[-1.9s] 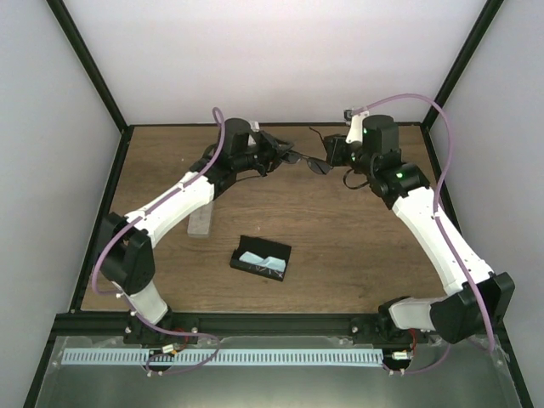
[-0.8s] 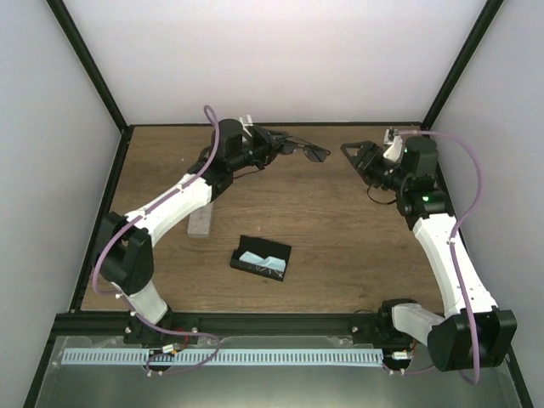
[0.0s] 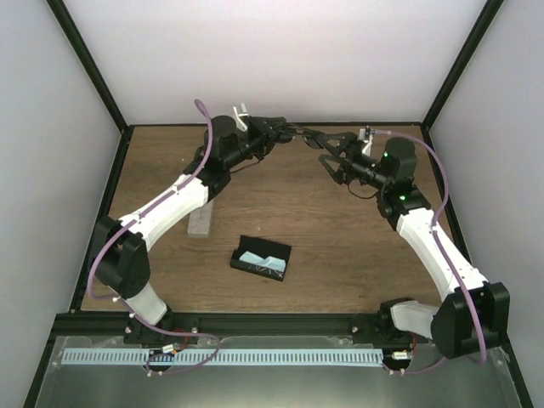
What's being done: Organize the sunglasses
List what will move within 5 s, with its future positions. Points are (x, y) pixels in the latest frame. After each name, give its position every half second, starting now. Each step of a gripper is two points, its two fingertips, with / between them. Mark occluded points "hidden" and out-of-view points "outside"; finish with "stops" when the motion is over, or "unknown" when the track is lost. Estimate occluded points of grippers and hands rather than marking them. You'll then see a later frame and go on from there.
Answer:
dark sunglasses: (302, 136) (301, 134) (301, 134) (301, 133) (299, 130) (300, 131) (302, 132) (305, 140) (303, 185) (280, 224) (271, 239)
left gripper: (286, 121)/(284, 130) (287, 117)/(284, 128) (288, 117)/(284, 128) (289, 116)/(283, 131) (288, 110)/(284, 138) (285, 111)/(279, 138) (276, 109)/(270, 135) (259, 108)/(253, 132) (230, 132)/(220, 145) (231, 174)/(222, 182) (232, 186)/(223, 192)
right gripper: (316, 138)/(320, 158) (317, 123)/(316, 139) (315, 129)/(316, 136) (315, 129)/(315, 136) (314, 125)/(315, 131) (314, 126)/(315, 132) (316, 128)/(317, 133) (317, 136)/(319, 141) (308, 178)/(311, 183) (287, 217)/(289, 222) (280, 231)/(281, 236)

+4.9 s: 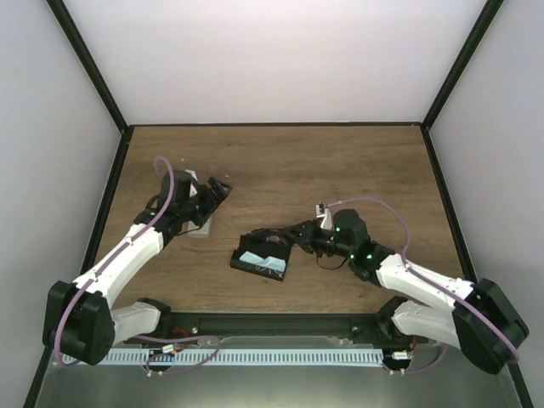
dark sunglasses: (272, 237) (264, 248) (261, 254) (259, 256) stops
left gripper: (232, 187)/(223, 193) (231, 179)/(222, 186) (232, 178)/(222, 185) (232, 178)/(222, 185) (234, 178)/(223, 184) (236, 177)/(225, 183) (237, 178)/(226, 185) (229, 201)/(218, 207) (233, 226)/(221, 233) (247, 251)/(235, 261) (259, 273)/(247, 280)
right gripper: (280, 229)/(282, 235) (273, 239)/(275, 244) (272, 244)/(274, 250) (267, 248)/(270, 254) (265, 246)/(268, 255) (268, 243)/(270, 255) (277, 243)/(277, 256) (273, 244)/(274, 258) (271, 241)/(273, 257) (272, 236)/(273, 253) (274, 240)/(277, 257)

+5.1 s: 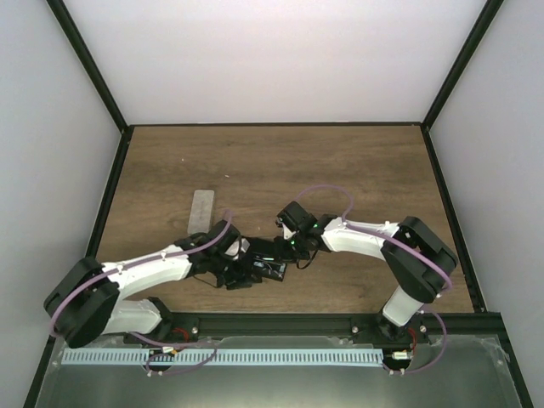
left gripper: (262, 279)/(251, 286) (267, 276)/(257, 282) (268, 274)/(259, 279) (258, 281)/(249, 286) (258, 279)/(250, 284) (261, 273)/(252, 278) (259, 270)/(250, 274) (253, 262)/(245, 268) (240, 260)/(233, 267) (234, 241)/(229, 250) (223, 229)/(221, 239)
right gripper: (275, 242)/(278, 258) (274, 243)/(279, 260) (269, 242)/(274, 258) (277, 220)/(281, 232) (276, 220)/(280, 227) (273, 230)/(278, 236) (270, 239)/(275, 244) (268, 244)/(274, 249) (265, 236)/(271, 244) (264, 238)/(274, 253) (256, 254)/(271, 251)

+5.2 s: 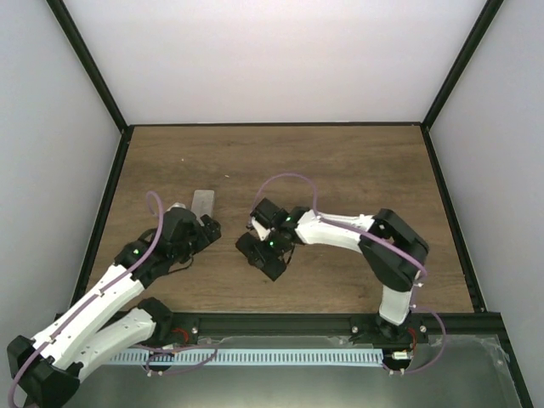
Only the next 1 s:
black glasses case: (261, 257) (256, 240) (251, 220)
left gripper: (219, 225)/(218, 235) (222, 217)/(222, 228) (225, 210)/(225, 222)
right gripper: (253, 260)/(270, 250) (249, 239)/(262, 240) (243, 206)/(251, 223)

